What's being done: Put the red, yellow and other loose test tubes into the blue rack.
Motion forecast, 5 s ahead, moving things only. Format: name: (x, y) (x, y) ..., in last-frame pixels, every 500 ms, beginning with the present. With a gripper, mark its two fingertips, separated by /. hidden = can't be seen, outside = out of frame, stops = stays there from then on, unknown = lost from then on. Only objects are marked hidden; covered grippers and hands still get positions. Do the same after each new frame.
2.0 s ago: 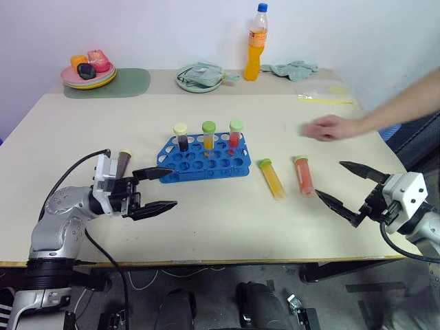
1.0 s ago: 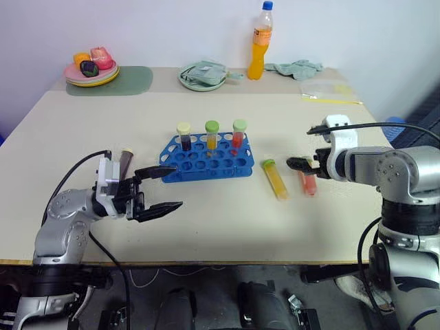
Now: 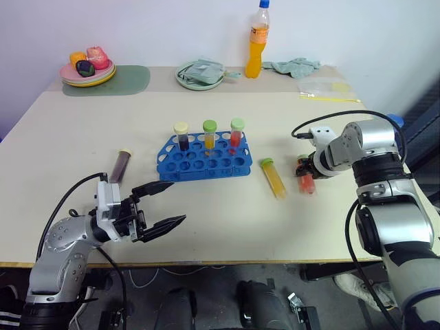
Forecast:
red test tube with pale green cap: (305, 175) (300, 131) (253, 117) (236, 140) (226, 143) (232, 143) (232, 147) (234, 153) stops
left gripper: (175, 182)/(186, 217) (171, 173)/(184, 206) (168, 164)/(176, 197) (165, 167)/(173, 199) (161, 166)/(170, 198) (159, 166)/(169, 198) (159, 164)/(170, 196) (160, 164)/(172, 196) (168, 165)/(180, 197) (176, 166)/(187, 198) (176, 170)/(189, 201)
right gripper: (296, 173)/(300, 165) (290, 130)/(297, 127) (241, 114)/(262, 112) (229, 138)/(243, 133) (217, 142)/(232, 138) (223, 141)/(238, 136) (221, 141)/(240, 134) (232, 154)/(256, 140) (254, 173)/(269, 161) (258, 174)/(265, 169) (256, 176)/(267, 166)

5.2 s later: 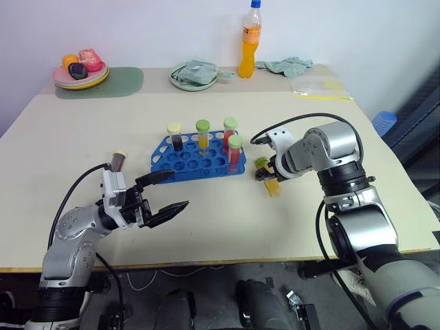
yellow test tube with green cap: (268, 177) (277, 132) (250, 99) (195, 111) (191, 136) (198, 143) (202, 146) (207, 154) (209, 156) (212, 156) (213, 156)
left gripper: (176, 171)/(189, 202) (176, 168)/(189, 199) (175, 162)/(187, 194) (166, 163)/(177, 194) (152, 170)/(165, 200) (151, 167)/(164, 199) (152, 165)/(165, 196) (152, 163)/(166, 194) (142, 167)/(158, 194) (124, 152)/(135, 165) (117, 145)/(120, 149)
right gripper: (255, 176)/(267, 165) (268, 129)/(277, 126) (240, 95)/(255, 93) (183, 108)/(202, 103) (181, 134)/(195, 127) (189, 142)/(202, 135) (190, 145)/(206, 135) (186, 151)/(210, 134) (217, 168)/(237, 140) (231, 184)/(245, 148) (223, 192)/(235, 154)

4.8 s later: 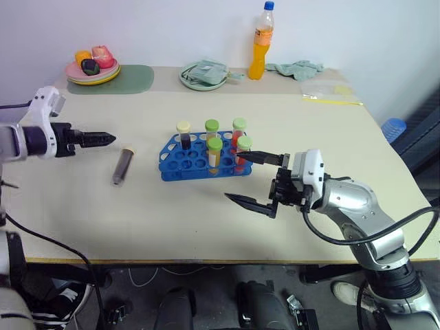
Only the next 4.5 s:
dark brown test tube with cream cap: (123, 166) (120, 166) (125, 168) (128, 125) (156, 119) (183, 142) (186, 151) (183, 158) stops
left gripper: (113, 135)/(116, 138) (124, 160)/(126, 165) (129, 163)/(129, 167) (126, 125)/(134, 128) (151, 121)/(162, 125) (176, 140)/(190, 144) (179, 147)/(195, 155) (176, 151)/(198, 166) (149, 151)/(169, 176) (142, 157)/(153, 185)
right gripper: (224, 193)/(235, 154) (222, 191)/(235, 153) (221, 183)/(237, 146) (225, 179)/(242, 144) (229, 177)/(246, 142) (232, 175)/(250, 141) (234, 174)/(252, 141) (236, 173)/(254, 140) (246, 184)/(263, 153) (282, 198)/(299, 169)

